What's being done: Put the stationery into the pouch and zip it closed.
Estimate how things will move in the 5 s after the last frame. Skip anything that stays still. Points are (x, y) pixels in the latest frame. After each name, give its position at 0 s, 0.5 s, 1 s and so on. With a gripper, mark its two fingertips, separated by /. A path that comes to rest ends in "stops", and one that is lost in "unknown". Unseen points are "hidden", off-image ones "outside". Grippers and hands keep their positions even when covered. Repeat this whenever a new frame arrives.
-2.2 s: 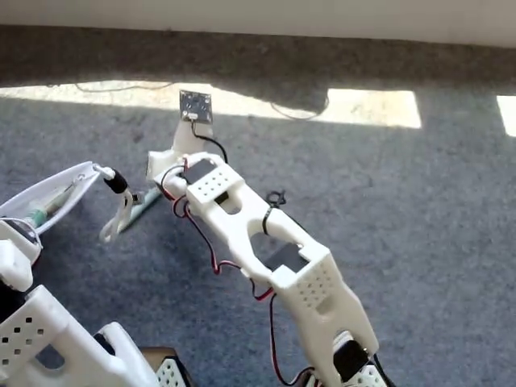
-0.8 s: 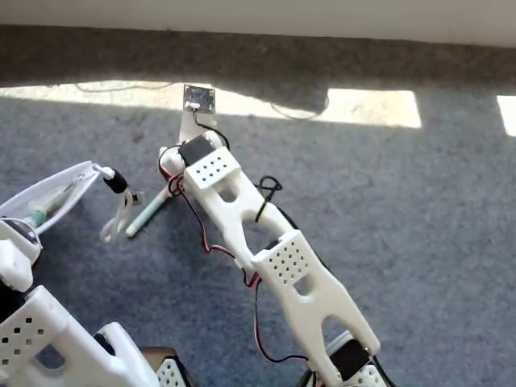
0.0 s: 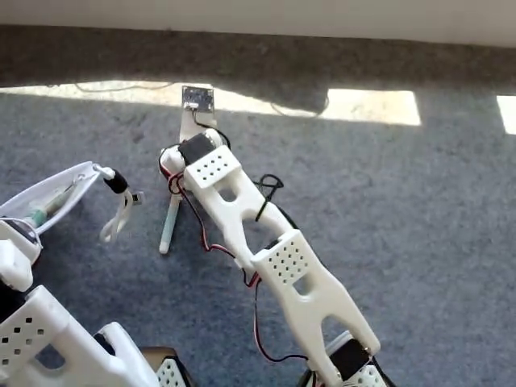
pastel blue and pink pen: (173, 209) (189, 206) (218, 232) (221, 232) (226, 232) (231, 229) (235, 210) (238, 191) (236, 176) (212, 177) (190, 167)
translucent zipper pouch: (45, 202) (45, 202) (55, 199) (55, 199) (76, 196) (106, 193) (117, 193) (129, 193) (138, 193) stops
green and white glue stick: (36, 219) (36, 219) (43, 214) (43, 214) (64, 207) (94, 196) (105, 194) (116, 192) (124, 190) stops
cream pen: (58, 200) (58, 200) (65, 197) (65, 197) (89, 192) (122, 186) (132, 187) (142, 187) (150, 187) stops
left gripper: (6, 226)/(13, 231) (6, 226)/(13, 231) (13, 221)/(19, 226) (13, 221)/(19, 226) (30, 211)/(37, 216) (55, 198)/(62, 203) (67, 195)/(74, 200) (78, 192)/(85, 197) (87, 190)/(94, 194) stops
right gripper: (173, 193)/(183, 193) (182, 181)/(194, 181) (210, 205)/(222, 202) (213, 208)/(225, 206) (216, 207)/(229, 204) (221, 200)/(236, 197) (228, 184)/(244, 180) (234, 168)/(253, 164) (235, 156)/(257, 151) (215, 160)/(241, 152) (194, 150)/(219, 144)

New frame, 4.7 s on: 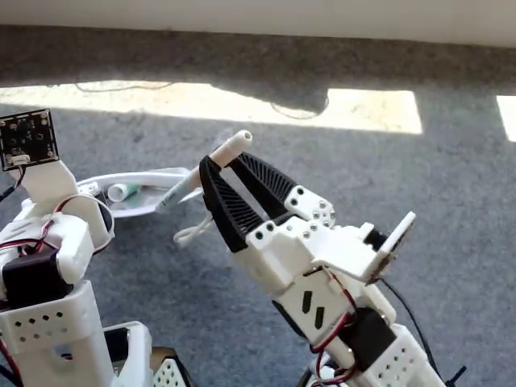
pastel blue and pink pen: (202, 173) (182, 162) (170, 177) (146, 194) (145, 194) (147, 194) (150, 193) (152, 195) (148, 193) stops
right gripper: (206, 156)/(231, 150) (185, 145)/(210, 140) (169, 168)/(192, 160) (163, 197)/(191, 168) (170, 208)/(180, 200) (167, 203)/(178, 194) (164, 197)/(175, 188) (158, 196)/(170, 186) (167, 213)/(179, 195) (198, 203)/(214, 199) (219, 218)/(234, 202)

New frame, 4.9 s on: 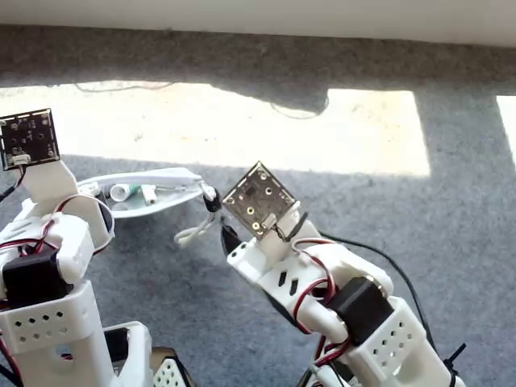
pastel blue and pink pen: (147, 192) (147, 192) (147, 192) (147, 192) (147, 192) (148, 197) (151, 201) (191, 205) (235, 206) (254, 210) (283, 226)
translucent zipper pouch: (138, 193) (138, 193) (138, 193) (138, 193) (138, 193) (142, 195) (147, 196) (184, 196) (226, 192) (252, 195) (290, 214)
green and white glue stick: (125, 191) (125, 191) (125, 191) (125, 191) (125, 191) (126, 193) (128, 192) (169, 186) (215, 184) (241, 191) (281, 201)
cream pen: (156, 189) (156, 189) (156, 189) (156, 189) (156, 189) hidden hidden hidden hidden (249, 208) hidden
left gripper: (87, 190)/(94, 194) (87, 190)/(94, 194) (87, 190)/(94, 194) (87, 190)/(94, 194) (87, 190)/(94, 194) (89, 189)/(96, 193) (92, 185)/(111, 189) (120, 166)/(158, 176) (165, 144)/(216, 163) (208, 141)/(257, 164) (248, 146)/(294, 177)
right gripper: (222, 218)/(232, 206) (210, 219)/(244, 186) (196, 210)/(228, 181) (193, 203)/(222, 177) (195, 202)/(212, 189) (202, 211)/(215, 199) (215, 246)/(229, 234) (227, 262)/(242, 250) (236, 267)/(253, 255) (243, 272)/(262, 258) (251, 273)/(271, 256)

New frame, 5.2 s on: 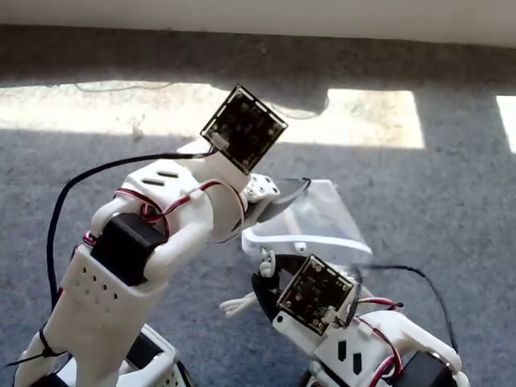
pastel blue and pink pen: (294, 232) (302, 224) (308, 220) (312, 219) (315, 217) (316, 215) (324, 207) (323, 200) (316, 199) (306, 205) (298, 219)
translucent zipper pouch: (306, 222) (317, 221) (323, 220) (324, 218) (325, 216) (326, 213) (329, 207) (328, 201) (319, 200) (309, 205) (306, 216)
green and white glue stick: (297, 206) (305, 204) (309, 203) (309, 202) (308, 202) (306, 202) (305, 202) hidden hidden hidden hidden
blue pen: hidden hidden hidden hidden hidden (339, 203) (339, 196) (334, 193) (326, 193) (317, 195) (309, 202)
left gripper: (264, 148)/(309, 181) (234, 179)/(262, 220) (253, 211)/(266, 263) (288, 225)/(294, 276) (305, 227)/(311, 263) (301, 229)/(304, 239) (302, 226)/(304, 232) (294, 216)/(296, 223) (279, 215)/(282, 222) (247, 217)/(250, 223) (209, 220)/(213, 224)
right gripper: (254, 274)/(274, 256) (279, 263)/(301, 248) (292, 258)/(315, 244) (296, 259)/(320, 244) (299, 258)/(323, 245) (304, 247)/(327, 238) (322, 219)/(346, 212) (345, 197)/(369, 191) (360, 186)/(384, 183) (364, 183)/(388, 180) (369, 182)/(393, 179)

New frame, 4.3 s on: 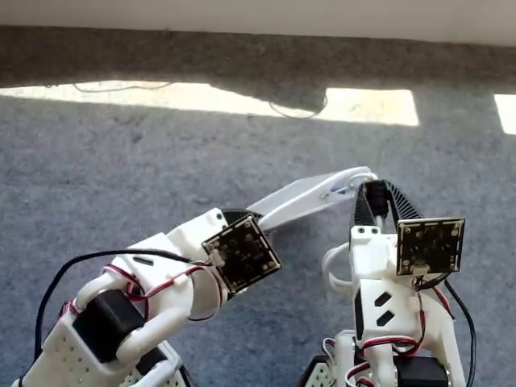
pastel blue and pink pen: (310, 200) (301, 213) (293, 227) (285, 240) (281, 236) (272, 235) (243, 246) stops
translucent zipper pouch: (310, 201) (307, 212) (305, 222) (302, 233) (297, 228) (287, 227) (263, 238) (268, 241) stops
green and white glue stick: hidden hidden hidden (271, 231) (264, 227) (251, 227) (222, 236) stops
cream pen: hidden hidden hidden (287, 250) (284, 245) (274, 244) (246, 255) stops
blue pen: (320, 193) (312, 199) (304, 206) (296, 212) (288, 207) (273, 206) (242, 218) stops
white eraser: hidden hidden hidden (271, 205) (259, 203) (242, 203) (211, 213) stops
left gripper: (262, 216)/(265, 223) (224, 219)/(228, 224) (186, 221)/(190, 225) (148, 224)/(152, 227) (122, 216)/(127, 218) (100, 210)/(104, 211) (89, 211)/(94, 212) (90, 215)/(95, 216) (91, 216)/(96, 217) (106, 231)/(111, 231) (124, 243)/(129, 244)
right gripper: (362, 184)/(386, 181) (367, 182)/(391, 180) (372, 181)/(396, 179) (377, 180)/(401, 178) (366, 170)/(390, 168) (350, 167)/(372, 166) (322, 193)/(337, 191) (327, 199)/(345, 199) (332, 210)/(346, 205) (322, 236)/(335, 232) (317, 247)/(329, 244)

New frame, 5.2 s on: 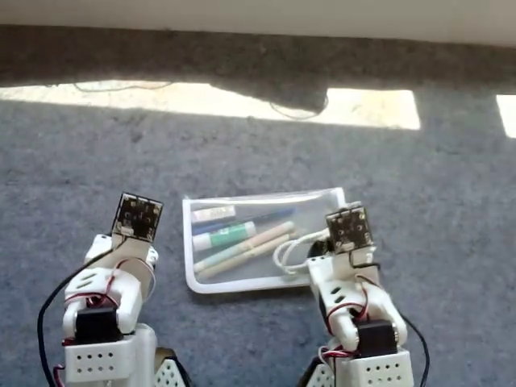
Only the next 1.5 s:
left gripper: (129, 245)/(135, 247) (133, 252)/(138, 253) (136, 258)/(142, 260) (137, 260)/(143, 261)
right gripper: (317, 244)/(328, 242) (330, 253)/(341, 252) (342, 261)/(353, 262) (346, 263)/(356, 264)

